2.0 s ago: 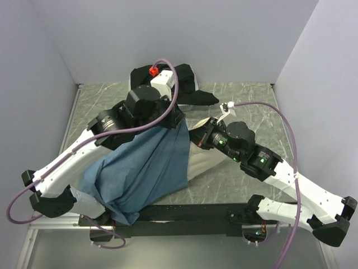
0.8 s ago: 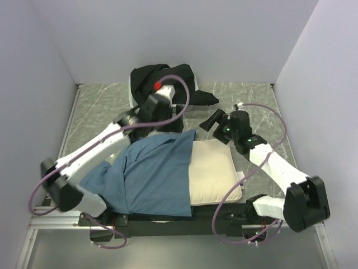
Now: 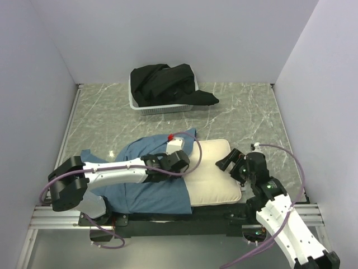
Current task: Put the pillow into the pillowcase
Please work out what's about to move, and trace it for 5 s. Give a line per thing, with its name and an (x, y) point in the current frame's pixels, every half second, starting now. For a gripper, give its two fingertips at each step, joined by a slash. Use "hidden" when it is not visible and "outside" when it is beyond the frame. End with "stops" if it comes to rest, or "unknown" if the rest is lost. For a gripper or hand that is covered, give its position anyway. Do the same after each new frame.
cream pillow with bear print: (187, 174) (173, 163) (173, 160) (172, 160) (168, 160) (170, 161) (176, 155) (188, 147) (182, 136) (175, 141) (180, 147)
blue pillowcase: (143, 177) (138, 149) (141, 152) (141, 159) (142, 149) (139, 156) (142, 154) (150, 161) (146, 147) (140, 149) (144, 159)
robot's left gripper: (176, 169)/(179, 169) (170, 146)/(170, 146) (183, 165)/(183, 165) (184, 147)/(184, 147) (205, 137)/(205, 137) (174, 173)/(174, 173) (186, 140)/(186, 140) (172, 100)/(172, 100) (176, 100)/(176, 100) (175, 100)/(175, 100) (187, 113)/(188, 113)
robot's right gripper: (216, 164)/(229, 173) (201, 175)/(202, 175) (195, 166)/(195, 166) (194, 162)/(194, 162) (204, 154)/(204, 154) (200, 166)/(200, 166) (199, 149)/(210, 151) (231, 120)/(241, 127) (226, 145)/(230, 150) (217, 147)/(220, 155) (210, 147)/(220, 154)

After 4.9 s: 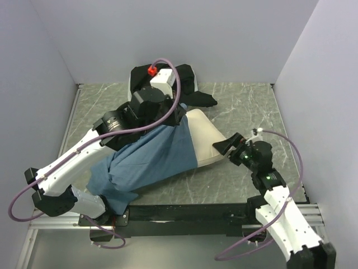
cream pillow with bear print: (180, 146) (179, 155) (175, 157) (175, 155) (176, 150) (168, 153) (168, 146) (172, 149) (170, 159) (168, 155) (163, 150)
blue pillowcase: (144, 158) (142, 167) (144, 165) (145, 159) (144, 150) (141, 142) (146, 126) (150, 130) (150, 135) (143, 135) (137, 134)
robot's left gripper: (186, 111)/(186, 111) (198, 147)/(199, 148) (180, 175)/(198, 184) (160, 182)/(179, 189) (173, 162)/(173, 162) (174, 109)/(174, 109) (184, 128)/(184, 128) (187, 120)/(187, 120) (187, 124)/(187, 124) (169, 109)/(169, 109) (166, 104)/(166, 104)
robot's right gripper: (213, 145)/(223, 152) (212, 151)/(212, 151) (211, 157)/(211, 157) (211, 158)/(211, 158) (213, 154)/(213, 154) (200, 159)/(200, 159) (188, 146)/(197, 149) (212, 139)/(227, 141) (216, 153)/(229, 155) (215, 144)/(229, 145) (200, 171)/(211, 169)

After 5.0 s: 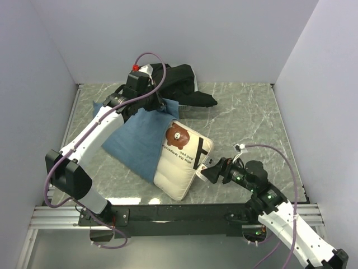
cream pillow with bear print: (163, 150) (164, 150) (165, 151) (167, 147) (168, 144) (167, 138) (178, 111) (170, 117) hidden hidden (171, 128)
blue pillowcase: (137, 134) (138, 134) (140, 136) (144, 132) (143, 130) (140, 127) (161, 112) (147, 125) (153, 126) (154, 128) (149, 140)
robot's left gripper: (166, 104)/(166, 104) (167, 105)/(167, 105) (172, 110)/(175, 109) (154, 123)/(174, 125) (146, 147)/(163, 149) (172, 129)/(172, 129) (170, 101)/(170, 101) (172, 94)/(172, 94) (187, 105)/(187, 105) (178, 86)/(178, 86) (153, 80)/(153, 80)
robot's right gripper: (201, 171)/(212, 169) (190, 172)/(199, 168) (187, 166)/(189, 165) (192, 165)/(192, 164) (192, 164)/(192, 164) (185, 142)/(185, 142) (187, 100)/(187, 100) (182, 109)/(183, 109) (187, 102)/(188, 102) (167, 106)/(168, 106) (188, 105)/(199, 106)

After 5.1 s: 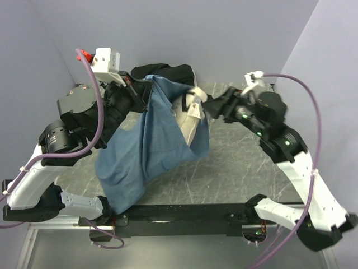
cream pillow with bear print: (171, 128) (172, 130) (171, 125) (172, 119) (188, 85) (179, 92) hidden hidden hidden (154, 163) hidden
blue pillowcase: (148, 143) (147, 145) (146, 143) (149, 138) (189, 97) (183, 98) (158, 95) (98, 110) (135, 142) (149, 163) (149, 163)
robot's left gripper: (153, 80)/(153, 80) (155, 80)/(155, 80) (155, 79)/(155, 79) (153, 75)/(153, 75) (121, 58)/(121, 58) (134, 71)/(134, 71) (79, 54)/(79, 54) (9, 33)/(9, 33) (179, 120)/(179, 120) (167, 134)/(167, 134) (187, 152)/(188, 152)
robot's right gripper: (202, 103)/(213, 106) (211, 136)/(219, 140) (205, 132)/(212, 136) (200, 103)/(200, 103) outside (219, 15)/(219, 15) (221, 12)/(221, 12) (166, 34)/(166, 34) (203, 142)/(203, 142) (215, 164)/(217, 166) (213, 161)/(215, 162)

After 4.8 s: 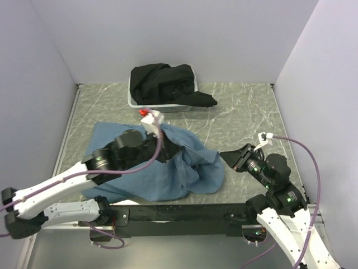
blue pillowcase: (150, 163) (148, 163) (148, 163) (148, 163) (148, 163) (147, 163) (147, 162) (149, 162) (154, 161) (168, 162) (178, 166)
robot's left gripper: (182, 147)/(182, 147) (189, 155)/(189, 155) (190, 160)/(190, 161) (182, 179)/(182, 180) (176, 160)/(176, 160) (188, 146)/(189, 146) (205, 143)/(205, 143) (192, 142)/(202, 140) (106, 128)/(116, 114) (102, 146)/(106, 138) (131, 139)/(131, 139)
robot's right gripper: (220, 153)/(222, 153) (205, 174)/(206, 174) (191, 174)/(194, 175) (192, 148)/(196, 150) (201, 164)/(205, 165) (201, 171)/(205, 171) (191, 182)/(199, 180) (211, 181)/(211, 181) (230, 171)/(230, 171) (261, 150)/(263, 152) (180, 161)/(196, 157)

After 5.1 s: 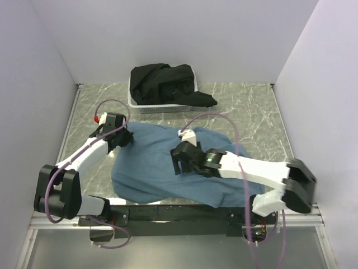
blue pillowcase: (181, 166) (187, 165) (197, 161) (205, 158) (210, 157) (217, 156) (218, 154) (220, 145) (224, 148) stops
robot's left gripper: (131, 138)/(132, 137) (119, 149)/(128, 137) (133, 155)/(137, 148) (153, 159)/(159, 151) (156, 144)/(156, 144) (148, 142)/(149, 141) (147, 164)/(149, 162) (149, 165)/(157, 158) (167, 172)/(167, 172) (167, 171)/(167, 171) (161, 181)/(168, 180)
robot's right gripper: (177, 166)/(192, 161) (189, 159)/(189, 159) (204, 137)/(204, 137) (220, 126)/(220, 126) (217, 133)/(220, 133) (174, 169)/(189, 161) (173, 168)/(173, 168) (183, 132)/(183, 132) (178, 154)/(178, 154) (177, 149)/(177, 149) (177, 155)/(177, 155)

